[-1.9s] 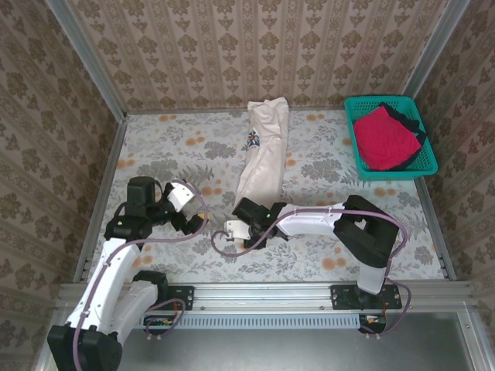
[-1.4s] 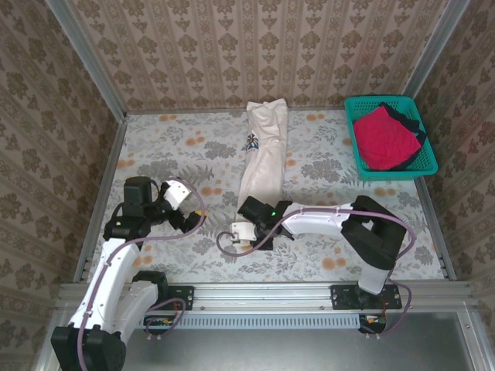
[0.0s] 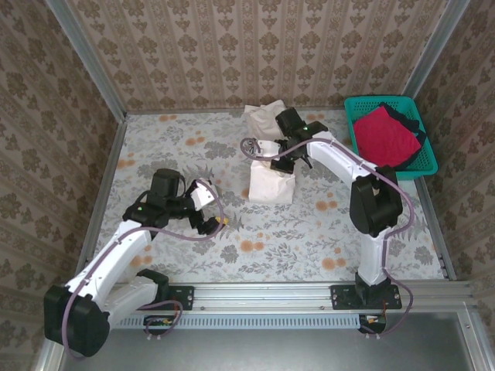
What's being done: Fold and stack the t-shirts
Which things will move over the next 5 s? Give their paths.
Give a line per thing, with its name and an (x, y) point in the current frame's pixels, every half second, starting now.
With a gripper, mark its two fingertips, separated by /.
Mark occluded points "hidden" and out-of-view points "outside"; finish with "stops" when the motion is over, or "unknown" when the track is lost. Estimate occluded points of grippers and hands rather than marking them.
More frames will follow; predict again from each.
white t-shirt: (269, 156) (269, 154) (268, 151) (268, 151) (268, 151) (268, 151) (268, 151) (268, 151) (268, 151) (268, 148) (275, 165)
robot's left gripper: (216, 192)/(226, 219) (215, 191)/(226, 217) (216, 192)/(227, 217) (216, 191)/(227, 216) (216, 190)/(228, 215) (216, 189)/(229, 214) (216, 189)/(229, 214) (216, 190)/(229, 215) (217, 191)/(229, 216) (217, 192)/(229, 216) (217, 189)/(233, 209)
robot's right gripper: (272, 166)/(272, 166) (270, 158)/(270, 157) (270, 159)/(271, 158) (270, 161)/(270, 160) (269, 156)/(275, 137) (275, 153)/(283, 134) (280, 149)/(291, 131) (268, 195)/(268, 177) (271, 204)/(271, 191) (270, 192)/(270, 192) (277, 211)/(277, 210)

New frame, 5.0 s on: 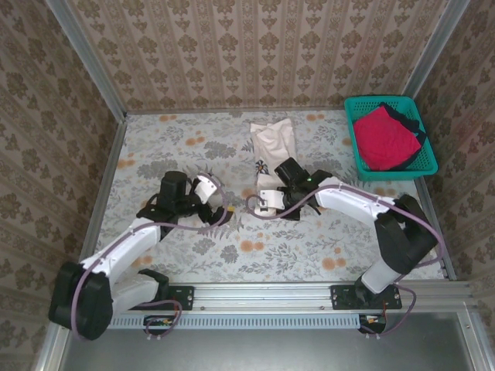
white t-shirt: (275, 165) (277, 171) (278, 176) (278, 176) (277, 178) (278, 179) (279, 179) (278, 177) stops
robot's left gripper: (217, 188)/(233, 209) (232, 170)/(252, 168) (253, 169)/(261, 164) (261, 170)/(261, 169) (259, 180)/(259, 180) (258, 182)/(259, 182) (258, 182)/(258, 182) (258, 183)/(258, 183) (258, 183)/(259, 183) (258, 183)/(259, 183) (254, 186)/(256, 184)
robot's right gripper: (278, 211)/(278, 211) (283, 217)/(283, 216) (281, 218)/(281, 217) (279, 216)/(279, 216) (277, 208)/(277, 208) (280, 175)/(280, 175) (277, 155)/(277, 155) (274, 153)/(274, 153) (273, 150)/(273, 150) (268, 153)/(271, 144) (268, 148)/(282, 129)

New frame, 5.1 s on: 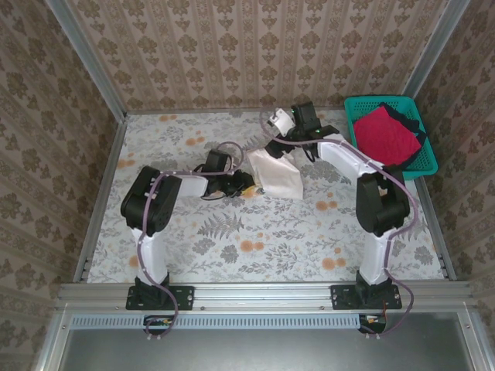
white t-shirt: (278, 174) (278, 173) (278, 173) (277, 174) (276, 174) (275, 174) (271, 175) (267, 175) (257, 175) (252, 175) (253, 175)
robot's left gripper: (251, 188)/(254, 185) (244, 182)/(254, 176) (268, 181)/(269, 181) (261, 190)/(263, 189) (259, 191)/(263, 189) (253, 168)/(260, 165) (256, 162)/(260, 160) (250, 157)/(264, 153) (226, 158)/(244, 154) (233, 186)/(242, 184) (233, 190)/(242, 188)
robot's right gripper: (270, 146)/(286, 129) (279, 164)/(299, 158) (284, 156)/(305, 154) (284, 157)/(301, 157) (289, 152)/(307, 154) (281, 148)/(297, 150) (285, 157)/(302, 159) (285, 186)/(296, 188) (256, 185)/(272, 186) (266, 147)/(279, 150) (276, 156)/(277, 156)

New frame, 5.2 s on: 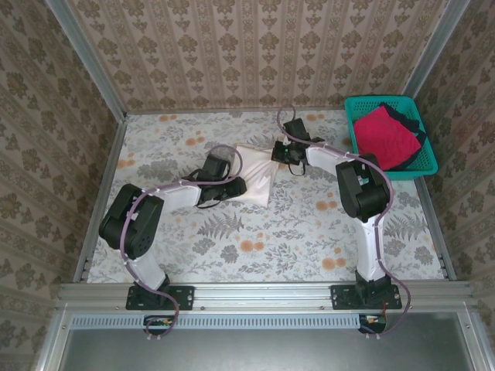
white t-shirt: (253, 175) (252, 175) (252, 175) (251, 176) (224, 177) (174, 178) (142, 180) (131, 182) stops
robot's left gripper: (233, 191)/(243, 188) (242, 169)/(260, 167) (261, 163)/(278, 168) (266, 169)/(270, 171) (236, 169)/(238, 170) (182, 171)/(187, 172) (140, 174)/(149, 177) (148, 160)/(171, 168) (161, 167)/(186, 166) (146, 180)/(174, 178) (146, 181)/(173, 179)
robot's right gripper: (276, 155)/(276, 156) (288, 145)/(307, 150) (311, 170)/(333, 174) (303, 182)/(323, 184) (283, 178)/(303, 176) (281, 176)/(300, 174) (281, 175)/(301, 172) (279, 174)/(299, 172) (286, 171)/(310, 167) (332, 172)/(361, 172) (335, 170)/(362, 171)

